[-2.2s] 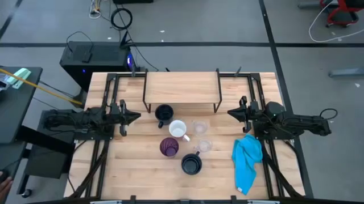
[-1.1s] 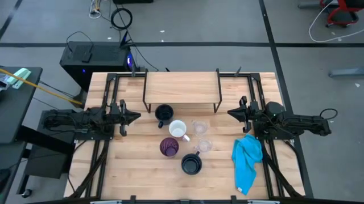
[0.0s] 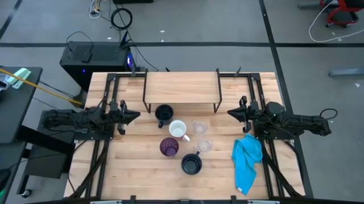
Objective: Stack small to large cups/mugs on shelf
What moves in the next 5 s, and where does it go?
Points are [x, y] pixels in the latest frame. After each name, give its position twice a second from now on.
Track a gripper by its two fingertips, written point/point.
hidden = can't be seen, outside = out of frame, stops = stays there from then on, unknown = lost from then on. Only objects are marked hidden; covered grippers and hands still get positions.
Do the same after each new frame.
robot's left gripper: [140, 113]/[140, 114] [139, 118]/[139, 118] [132, 108]/[132, 108] [148, 108]/[148, 108] [156, 124]/[155, 124] [152, 144]/[151, 149] [153, 138]/[154, 146] [159, 132]/[163, 138] [162, 133]/[167, 139] [162, 138]/[167, 144] [163, 137]/[167, 143]
robot's right gripper: [227, 112]/[227, 111] [227, 111]/[227, 110] [229, 109]/[229, 108] [230, 102]/[230, 101] stops

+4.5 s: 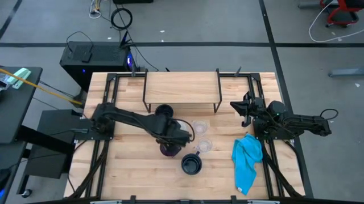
robot's left gripper: [162, 138]/[167, 144] [163, 137]/[167, 143] [164, 136]/[167, 141] [166, 134]/[168, 138] [162, 130]/[165, 136] [167, 133]/[170, 140] [163, 133]/[166, 141] [163, 136]/[167, 142] [162, 137]/[165, 143] [162, 138]/[165, 143] [164, 141]/[164, 141]

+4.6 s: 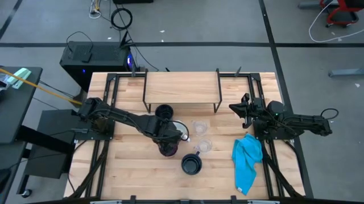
purple plastic cup: [168, 147] [167, 148] [166, 146] [164, 136] [164, 119] [161, 107] [161, 84] [161, 86] [159, 88] [156, 90] [155, 88]
robot's left gripper: [162, 139]/[164, 142] [163, 141]/[164, 141] [164, 140]/[164, 141] [159, 129]/[159, 129] [161, 119]/[162, 120] [156, 101]/[156, 101] [150, 77]/[150, 77] [153, 79]/[154, 80] [152, 82]/[152, 82] stops

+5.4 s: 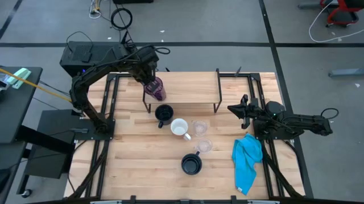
robot's left gripper: [150, 82]/[150, 82] [151, 83]/[151, 83] [150, 81]/[151, 82] [148, 78]/[151, 81] [146, 75]/[149, 78] [146, 75]/[149, 78] [145, 74]/[149, 79] [149, 67]/[154, 74] [164, 98]/[165, 107] [156, 128]/[156, 133] [157, 136]/[157, 138]

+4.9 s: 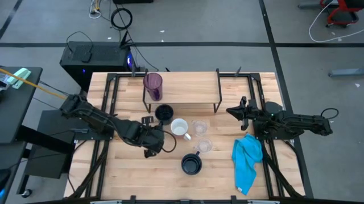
robot's left gripper: [157, 135]/[157, 137] [153, 136]/[153, 137] [155, 137]/[155, 138] [164, 140]/[164, 140] [169, 135]/[168, 136] [168, 135]/[168, 135] [160, 131]/[160, 132] [153, 126]/[153, 127] [147, 116]/[147, 117] [146, 111]/[146, 112] [145, 103]/[145, 104]
robot's right gripper: [226, 110]/[226, 109] [226, 112]/[225, 111] [226, 111]/[226, 110] [228, 105]/[228, 105] [227, 104]/[227, 103] [224, 108]/[224, 107] [214, 111]/[214, 110] [199, 110]/[199, 109] [187, 117]/[187, 116] [177, 120]/[177, 118] [175, 120]/[175, 116]

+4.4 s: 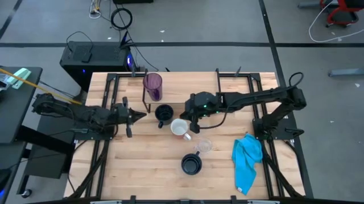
robot's left gripper: [146, 114]/[146, 114] [145, 104]/[145, 105] [143, 101]/[143, 102] [134, 98]/[134, 99] [132, 98]/[132, 98] [130, 103]/[130, 103] [132, 107]/[132, 107] stops

